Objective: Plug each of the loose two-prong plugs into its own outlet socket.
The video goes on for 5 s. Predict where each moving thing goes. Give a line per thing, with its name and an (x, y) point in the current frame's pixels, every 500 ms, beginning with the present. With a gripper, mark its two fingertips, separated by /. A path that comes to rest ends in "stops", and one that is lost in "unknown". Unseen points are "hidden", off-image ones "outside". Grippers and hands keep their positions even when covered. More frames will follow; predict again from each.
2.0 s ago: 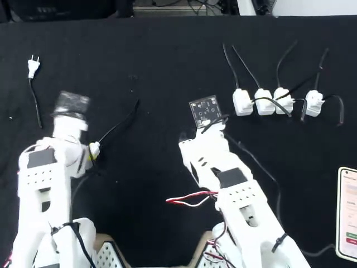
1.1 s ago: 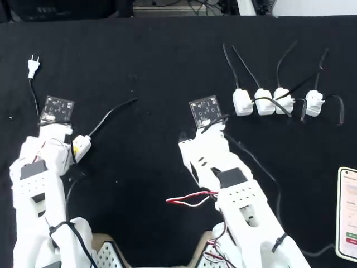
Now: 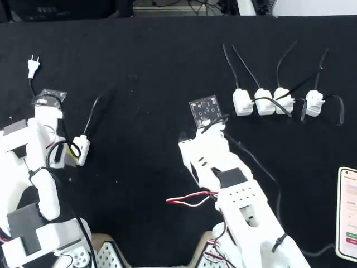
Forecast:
white outlet socket with black cord: (80, 150) (78, 149) (81, 150) (89, 151) (111, 157) (105, 158) (105, 158) (103, 160) (104, 171) stops
left gripper: (76, 155)/(65, 152) (90, 156)/(75, 151) (82, 137)/(73, 139) (82, 143)/(75, 143) (113, 166)/(103, 162) (99, 125)/(91, 126) (111, 121)/(102, 122) (83, 132)/(78, 132) (74, 139)/(68, 139) (46, 111)/(40, 113) (42, 92)/(34, 95)

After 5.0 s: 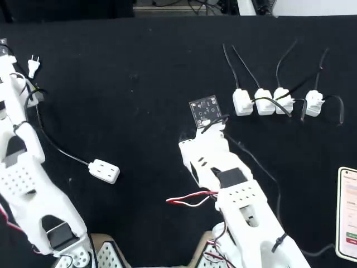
white two-prong plug with black cord: (33, 68) (33, 68) hidden hidden hidden hidden hidden (137, 133) (147, 140) (148, 147) (148, 147)
left gripper: (42, 92)/(34, 95) (46, 90)/(32, 93) outside outside outside (3, 122)/(0, 123) (41, 132)/(38, 132) (105, 149)/(101, 148) (130, 164)/(120, 160) (123, 167)/(108, 163) (80, 156)/(73, 158)
right gripper: (182, 135)/(187, 133) (182, 135)/(187, 133) (182, 135)/(187, 133) (182, 135)/(187, 133) (182, 135)/(187, 133) (182, 135)/(187, 133) (182, 135)/(187, 133) (182, 135)/(187, 133) (182, 135)/(187, 133) (177, 137)/(183, 135) (157, 146)/(163, 143)

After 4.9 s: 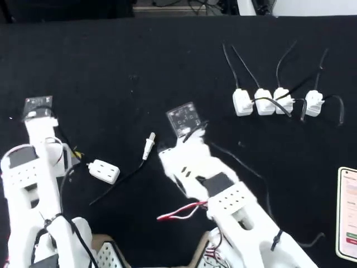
white two-prong plug with black cord: (148, 147) (148, 147) hidden hidden hidden hidden hidden (148, 143) (144, 162) (148, 156) (149, 154)
left gripper: (81, 154)/(74, 156) (76, 164)/(70, 166) (75, 165)/(69, 167) stops
right gripper: (160, 145)/(165, 142) (147, 150)/(155, 146) (146, 150)/(156, 146) (144, 150)/(158, 146) (149, 153)/(157, 148) (149, 154)/(156, 150) (148, 157)/(155, 153) (146, 148)/(153, 143) (143, 166)/(149, 161) (146, 160)/(152, 155) (147, 157)/(153, 152)

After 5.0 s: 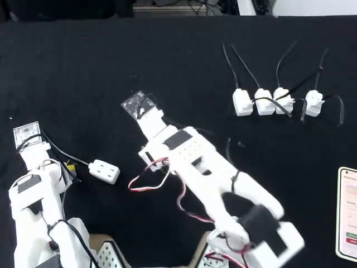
white two-prong plug with black cord: (149, 154) (152, 152) (155, 150) (156, 149) (151, 152) (147, 155) (144, 156) (143, 160) (143, 161) (143, 160) (144, 154)
right gripper: (147, 157)/(153, 152) (149, 155)/(156, 150) (152, 153)/(159, 148) (154, 153)/(160, 147) (149, 156)/(156, 150) (145, 159)/(151, 153) (143, 160)/(149, 154) (142, 164)/(148, 158) (142, 166)/(148, 159) (142, 165)/(148, 158) (143, 158)/(149, 152)

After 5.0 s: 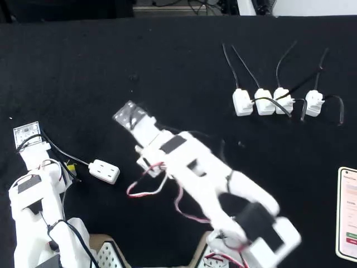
white two-prong plug with black cord: (144, 154) (145, 149) (141, 150) (136, 152) (137, 150) (139, 148) (141, 149) (143, 150) (133, 172) (122, 191) (116, 186)
left gripper: (74, 166)/(68, 168) (102, 131)/(84, 132) (112, 119)/(83, 125) (129, 130)/(99, 130) (131, 132)/(101, 131) (131, 130)/(100, 129) (119, 127)/(88, 130) (107, 125)/(77, 130) (100, 131)/(89, 133) (99, 140)/(90, 142) (101, 150)/(93, 150)
right gripper: (143, 158)/(149, 152) (143, 152)/(149, 147) (139, 155)/(145, 149) (133, 156)/(139, 150) (133, 156)/(139, 150) (134, 154)/(141, 147) (136, 154)/(143, 148) (138, 155)/(145, 149) (129, 177)/(136, 170) (121, 196)/(125, 189) (115, 191)/(120, 184)

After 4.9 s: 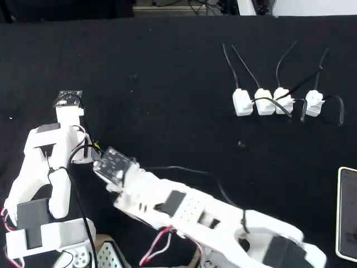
white outlet socket with black cord: (108, 171) (113, 168) (119, 165) (123, 167) (124, 169) (124, 169) (124, 169) (125, 170) (126, 184) (127, 188) (126, 188)
white two-prong plug with black cord: (115, 189) (120, 177) (127, 166) (137, 164) (139, 165) (143, 166) (142, 172) (140, 175) (145, 170) (138, 185) (134, 191)
left gripper: (100, 149)/(93, 150) (103, 154)/(96, 154) (107, 158)/(100, 158) (108, 154)/(100, 154) (97, 150)/(88, 150) (92, 142)/(83, 143) (99, 142)/(90, 144) (104, 153)/(96, 154) (107, 165)/(98, 165) (105, 150)/(97, 151) (106, 147)/(97, 149)
right gripper: (114, 194)/(119, 186) (119, 182)/(123, 175) (126, 171)/(131, 164) (135, 169)/(140, 162) (137, 169)/(142, 162) (140, 170)/(146, 163) (140, 176)/(145, 170) (139, 179)/(144, 173) (143, 174)/(149, 168) (137, 190)/(142, 183) (133, 195)/(138, 189)

